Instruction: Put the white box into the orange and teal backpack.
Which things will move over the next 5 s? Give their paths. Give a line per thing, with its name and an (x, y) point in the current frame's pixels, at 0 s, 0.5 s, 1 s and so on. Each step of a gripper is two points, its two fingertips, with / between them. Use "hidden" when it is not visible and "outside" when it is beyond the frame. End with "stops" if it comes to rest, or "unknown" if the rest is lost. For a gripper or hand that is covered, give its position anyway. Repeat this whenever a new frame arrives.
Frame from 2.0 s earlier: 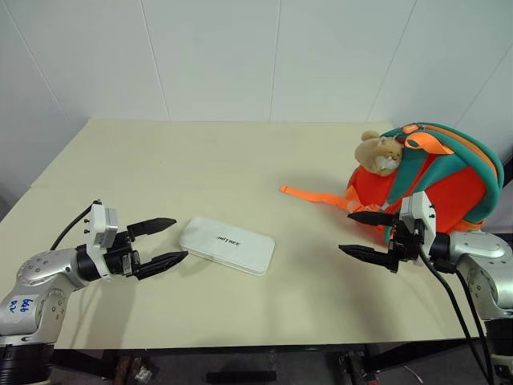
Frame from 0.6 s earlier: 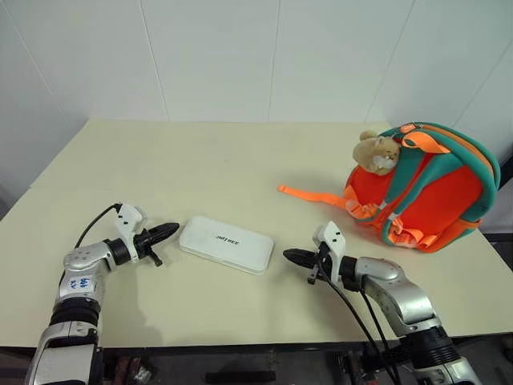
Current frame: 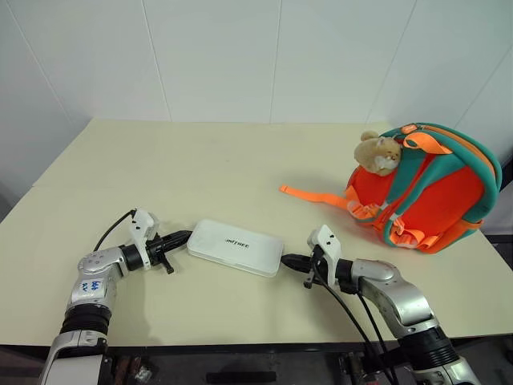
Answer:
white box: (236, 248) (260, 251) (264, 251) (264, 251) (264, 251) (262, 251) (257, 250) (252, 243) (242, 230) (233, 226) (232, 227)
left gripper: (192, 232)/(192, 236) (213, 246)/(213, 249) (206, 249)/(209, 253) (187, 244)/(197, 253) (215, 243)/(221, 242) (226, 245)/(234, 242) (235, 245)/(243, 242) (235, 243)/(240, 241) (224, 233)/(228, 231) (216, 230)/(219, 228) (216, 231)/(219, 229)
right gripper: (282, 257)/(281, 259) (307, 250)/(306, 252) (318, 244)/(313, 250) (331, 240)/(320, 251) (311, 249)/(306, 250) (298, 253)/(293, 253) (291, 255)/(286, 255) (306, 248)/(296, 254) (364, 227)/(345, 239) (402, 203)/(382, 210) (384, 186)/(374, 184)

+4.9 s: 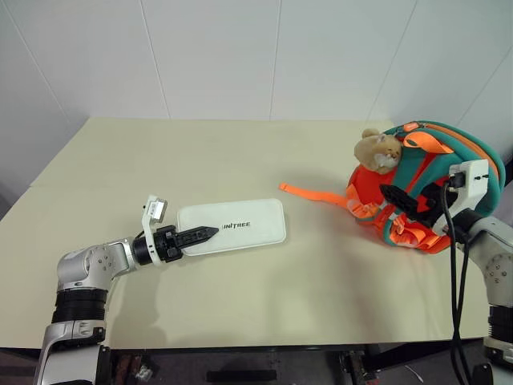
white box: (232, 227) (232, 226) (200, 218) (187, 223) (190, 201) (196, 173) (202, 170) (206, 168) (210, 177) (236, 188) (293, 192)
orange and teal backpack: (428, 185) (418, 184) (392, 186) (331, 213) (318, 219) (317, 220) (317, 225) (317, 226) (317, 222) stops
tan plush keychain: (378, 152) (365, 149) (328, 157) (281, 204) (273, 215) (274, 216) (274, 222) (272, 222) (270, 218) (269, 219) (264, 219)
left gripper: (216, 231)/(219, 229) (216, 231)/(219, 229) (186, 224)/(190, 221) (174, 228)/(177, 226) (175, 211)/(179, 208) (180, 189)/(183, 185) (186, 184)/(190, 183) (186, 184)/(190, 183) (193, 186)/(197, 192) (218, 190)/(219, 202) (274, 195)/(274, 205)
right gripper: (391, 187)/(380, 186) (364, 184)/(358, 180) (327, 181)/(321, 176) (312, 229)/(306, 229) (310, 240)/(303, 242) (310, 242)/(304, 244) (310, 247)/(303, 250) (307, 249)/(301, 251) (306, 248)/(300, 250) (305, 247)/(298, 249) (299, 246)/(293, 249)

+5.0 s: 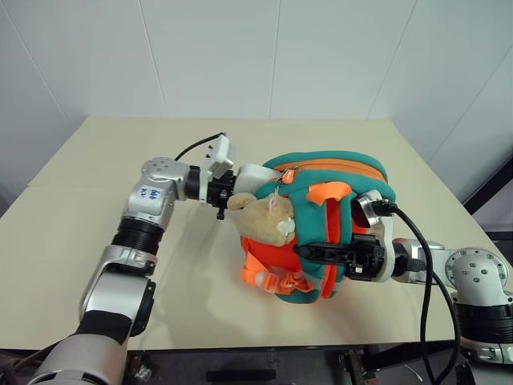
white box: (293, 192) (306, 198) hidden hidden hidden hidden hidden hidden hidden hidden hidden
orange and teal backpack: (317, 221) (317, 223) (311, 224) (309, 225) (309, 225) (309, 227) (308, 226) (308, 225) (307, 226) (305, 226) (298, 225)
tan plush keychain: (264, 219) (258, 221) (253, 221) (252, 223) (256, 223) (257, 234) (253, 227) (254, 224) (256, 226) (241, 211) (206, 208)
left gripper: (274, 195)/(274, 205) (289, 197)/(288, 209) (228, 180)/(226, 213) (226, 179)/(218, 212) (261, 193)/(248, 235) (267, 203)/(255, 250) (264, 204)/(246, 255) (265, 201)/(255, 250) (264, 206)/(258, 242) (238, 191)/(238, 216) (196, 190)/(202, 208)
right gripper: (299, 246)/(293, 249) (295, 247)/(289, 250) (290, 249)/(284, 252) (289, 249)/(283, 253) (290, 249)/(284, 252) (291, 251)/(285, 255) (288, 249)/(282, 252) stops

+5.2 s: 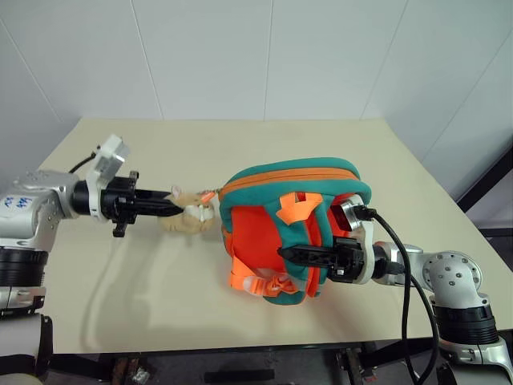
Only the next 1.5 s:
tan plush keychain: (188, 212) (207, 240) (213, 248) (208, 245)
left gripper: (177, 194)/(184, 210) (200, 225)/(208, 239) (209, 232)/(216, 248) (194, 223)/(199, 260)
right gripper: (284, 249)/(277, 251) (283, 249)/(277, 251) (289, 247)/(281, 256) (318, 236)/(305, 269)

